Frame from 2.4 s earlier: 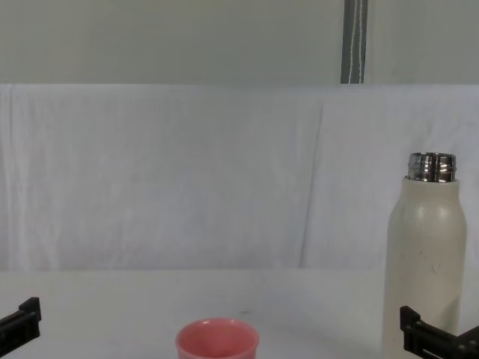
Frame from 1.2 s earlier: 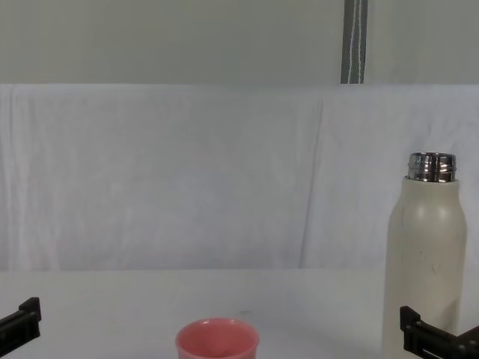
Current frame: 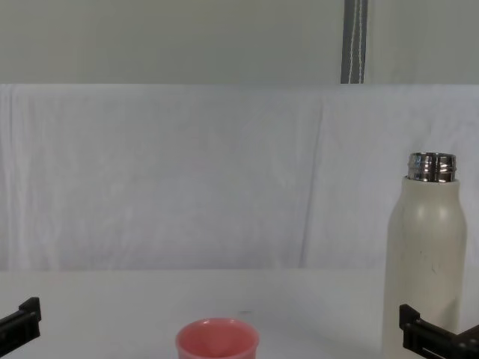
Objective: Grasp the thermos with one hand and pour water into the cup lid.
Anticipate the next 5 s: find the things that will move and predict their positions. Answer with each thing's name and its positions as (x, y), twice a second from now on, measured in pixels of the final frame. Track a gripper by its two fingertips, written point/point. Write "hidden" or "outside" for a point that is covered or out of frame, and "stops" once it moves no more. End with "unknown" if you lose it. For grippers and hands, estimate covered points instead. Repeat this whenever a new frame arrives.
robot's right gripper: (401, 305)/(478, 295) (408, 306)/outside (421, 315)/outside (426, 314)/outside (430, 308)/outside (421, 299)/outside (407, 293)/(475, 288) (392, 293)/(457, 290) (389, 295)/(453, 292) (381, 289)/(443, 286) (382, 290)/(442, 287)

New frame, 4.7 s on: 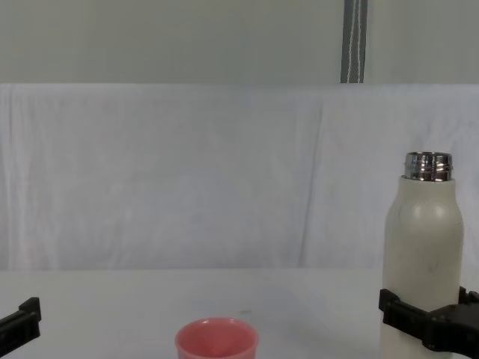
cream thermos bottle: (422, 277) (421, 277) (421, 277) (421, 269) (419, 236) (413, 223) (409, 238) (404, 252) (399, 264) (394, 275) (382, 274)
robot's right gripper: (380, 289)/(442, 286) (382, 289)/(441, 286) (382, 290)/(442, 287) (382, 286)/(441, 283) (382, 249)/(444, 233) (382, 249)/(443, 217) (384, 260)/(444, 218) (383, 290)/(434, 233) (389, 317)/(426, 249) (397, 317)/(425, 244) (388, 313)/(414, 239)

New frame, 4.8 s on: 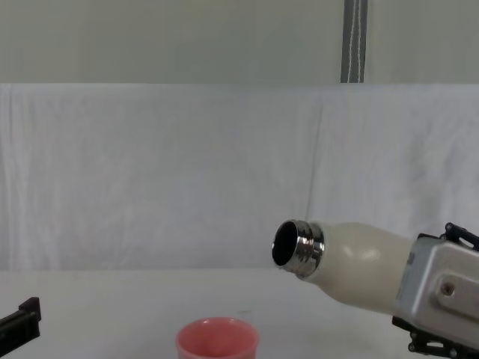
cream thermos bottle: (388, 274) (371, 274) (361, 275) (355, 279) (352, 284) (353, 286) (356, 283) stops
robot's right gripper: (393, 313)/(419, 239) (379, 312)/(402, 238) (365, 312)/(384, 237) (364, 314)/(380, 239) (360, 319)/(373, 244) (359, 321)/(370, 247) (363, 315)/(373, 241) stops

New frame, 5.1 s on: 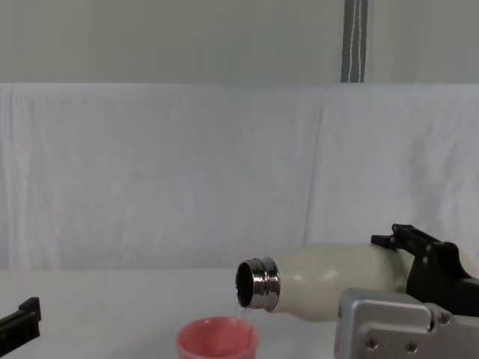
cream thermos bottle: (356, 281) (355, 278) (356, 277) (355, 279) (356, 279) (357, 280) (358, 281) (356, 281) (353, 276) (355, 261) (359, 242)
robot's right gripper: (364, 313)/(373, 239) (362, 310)/(372, 237) (362, 310)/(372, 237) (362, 310)/(372, 237) (363, 311)/(372, 238) (364, 311)/(374, 237) (365, 312)/(374, 239) (363, 313)/(372, 239) (361, 310)/(373, 236) (354, 298)/(377, 226) (351, 283)/(389, 219)

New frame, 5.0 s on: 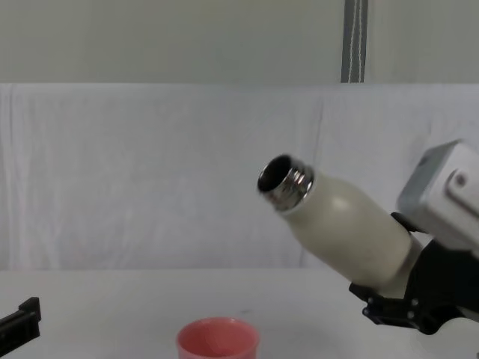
cream thermos bottle: (359, 242) (376, 226) (397, 224) (415, 233) (423, 242) (418, 253) (413, 264) (410, 270) (407, 271) stops
robot's right gripper: (351, 283)/(389, 219) (351, 263)/(403, 216) (365, 253)/(423, 223) (376, 255)/(437, 237) (386, 256)/(446, 248) (383, 267)/(442, 260) (377, 282)/(436, 275) (369, 281)/(427, 273) (367, 282)/(425, 275) stops

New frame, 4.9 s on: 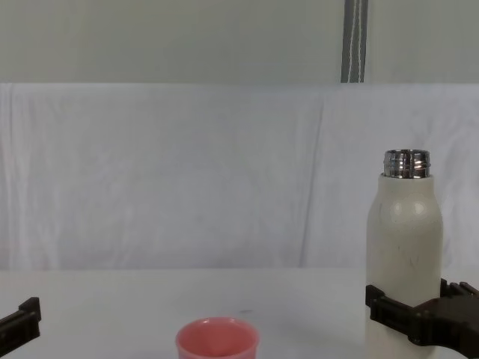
robot's right gripper: (367, 285)/(424, 278) (366, 285)/(426, 277) (366, 285)/(426, 277) (367, 284)/(427, 277) (368, 290)/(428, 283) (371, 303)/(431, 295) (382, 310)/(444, 302) (402, 312)/(466, 304) (409, 301)/(476, 294) (398, 296)/(467, 282) (378, 301)/(448, 280)

